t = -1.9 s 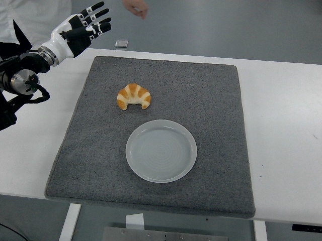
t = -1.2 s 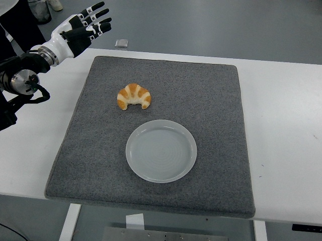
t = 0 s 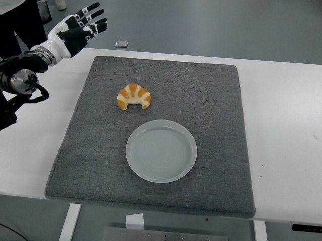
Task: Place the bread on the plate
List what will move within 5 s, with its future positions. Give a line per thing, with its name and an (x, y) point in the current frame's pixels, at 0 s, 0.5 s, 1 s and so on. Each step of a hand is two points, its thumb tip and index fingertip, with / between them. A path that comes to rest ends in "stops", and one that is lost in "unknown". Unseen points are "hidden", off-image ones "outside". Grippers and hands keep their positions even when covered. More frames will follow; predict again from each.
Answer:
croissant bread: (134, 96) (134, 96) (134, 96) (134, 96) (134, 96) (134, 96) (134, 96) (134, 96) (137, 94) (125, 85) (115, 59)
black and white robot hand: (107, 26)/(99, 4) (108, 7)/(101, 0) (132, 37)/(127, 3) (128, 87)/(137, 51) (127, 99)/(135, 68) (135, 102)/(143, 71) (139, 105)/(146, 74) (140, 107)/(147, 82) (142, 101)/(148, 87) (130, 92)/(137, 77) (120, 68)/(127, 52)

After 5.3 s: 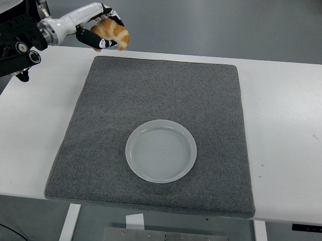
croissant bread: (110, 34) (159, 21) (182, 69) (180, 119) (174, 141) (170, 146) (165, 143) (164, 140) stops
black and white robot hand: (117, 43)/(124, 26) (164, 34)/(178, 15) (185, 81)/(202, 67) (182, 129)/(199, 118) (176, 149)/(192, 138) (173, 154)/(188, 142) (169, 152)/(184, 139) (167, 151)/(186, 129) (167, 140)/(186, 111) (168, 100)/(181, 65) (150, 22)/(150, 1)

